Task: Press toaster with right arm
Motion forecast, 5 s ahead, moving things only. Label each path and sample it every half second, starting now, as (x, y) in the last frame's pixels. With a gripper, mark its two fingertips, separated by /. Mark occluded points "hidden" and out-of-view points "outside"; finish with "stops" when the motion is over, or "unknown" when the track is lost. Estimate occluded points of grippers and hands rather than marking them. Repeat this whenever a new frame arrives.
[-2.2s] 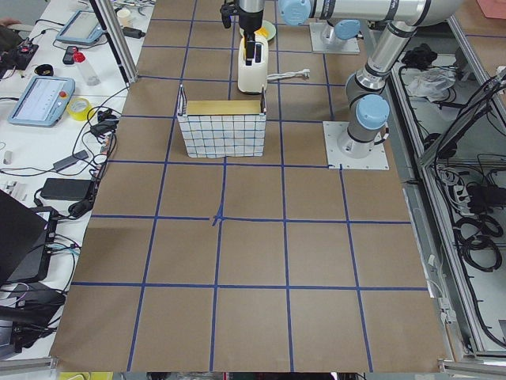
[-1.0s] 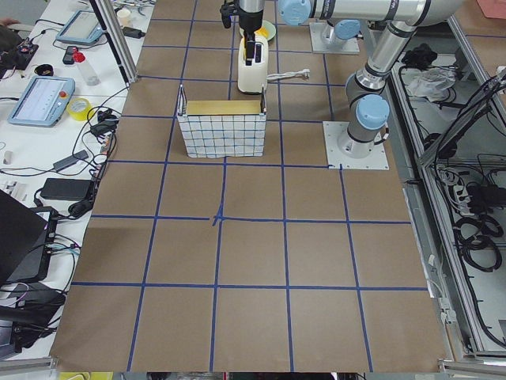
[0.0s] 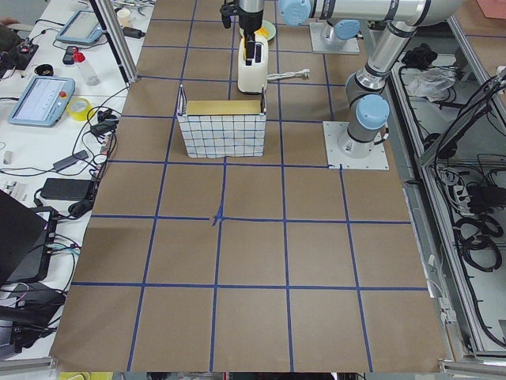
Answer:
right black gripper (far arm): outside outside outside outside outside (252, 22)/(252, 20) (252, 24)/(252, 22) (252, 28)/(252, 26) (252, 33)/(252, 31) (252, 37)/(252, 35) (252, 41)/(252, 39)

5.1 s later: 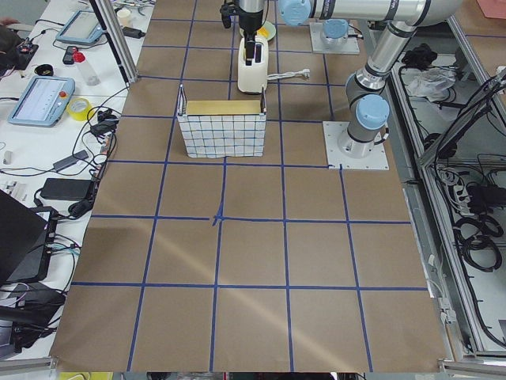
right black gripper (far arm): (252, 42)/(252, 40) (252, 45)/(252, 43) (252, 48)/(252, 46) (252, 50)/(252, 48) (252, 50)/(252, 48) (252, 42)/(252, 40) (252, 32)/(252, 30) (252, 23)/(252, 21) outside outside outside

